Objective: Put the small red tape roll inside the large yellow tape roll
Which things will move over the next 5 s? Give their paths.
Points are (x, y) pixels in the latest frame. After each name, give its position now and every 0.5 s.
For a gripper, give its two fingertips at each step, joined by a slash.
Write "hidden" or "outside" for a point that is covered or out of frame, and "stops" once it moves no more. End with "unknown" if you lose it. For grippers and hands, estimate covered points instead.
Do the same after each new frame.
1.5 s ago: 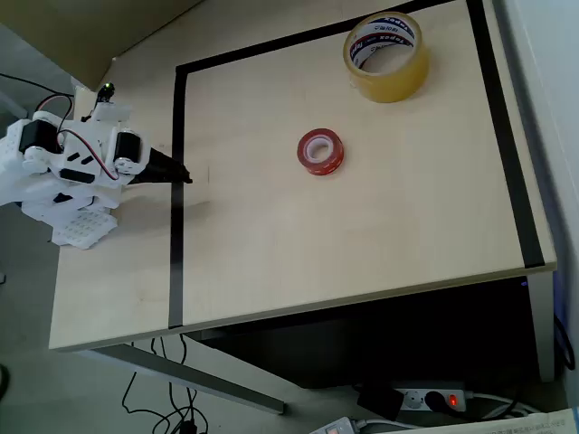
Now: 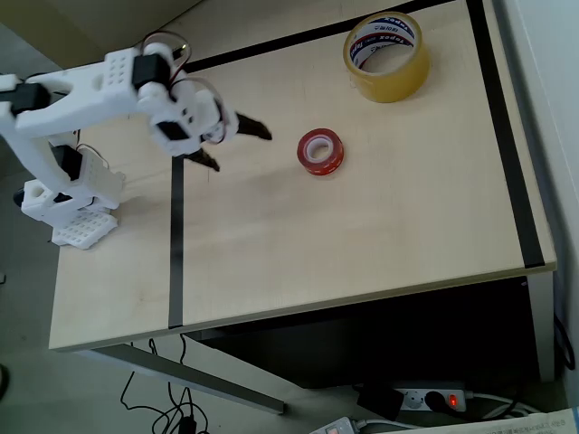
small red tape roll: (320, 152) (320, 152) (320, 152) (321, 152) (321, 152) (321, 152) (299, 164) (322, 94) (344, 25) (360, 43) (376, 61)
gripper: (222, 165)/(271, 143) (262, 153)/(313, 124) (280, 169)/(329, 144) (283, 168)/(332, 144) (272, 162)/(323, 138) (277, 175)/(327, 154) (283, 174)/(290, 171) (313, 119)/(319, 114) (338, 45)/(342, 37) (358, 64)/(366, 48) (343, 107)/(353, 96)

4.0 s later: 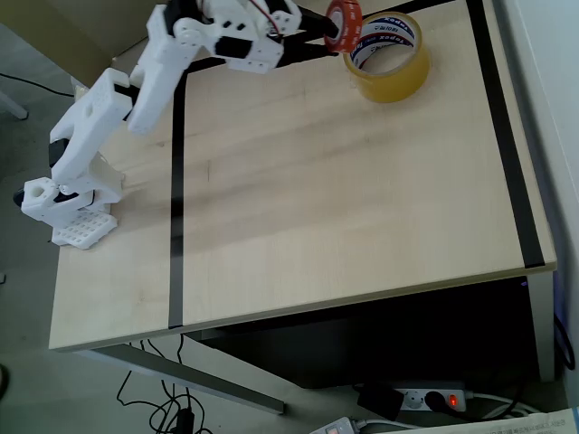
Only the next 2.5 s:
small red tape roll: (344, 25) (360, 43) (376, 61) (385, 71) stops
gripper: (338, 45)/(342, 37) (358, 64)/(366, 48) (343, 107)/(353, 96) (257, 153)/(258, 153) (205, 130)/(205, 130) (187, 146)/(187, 146)

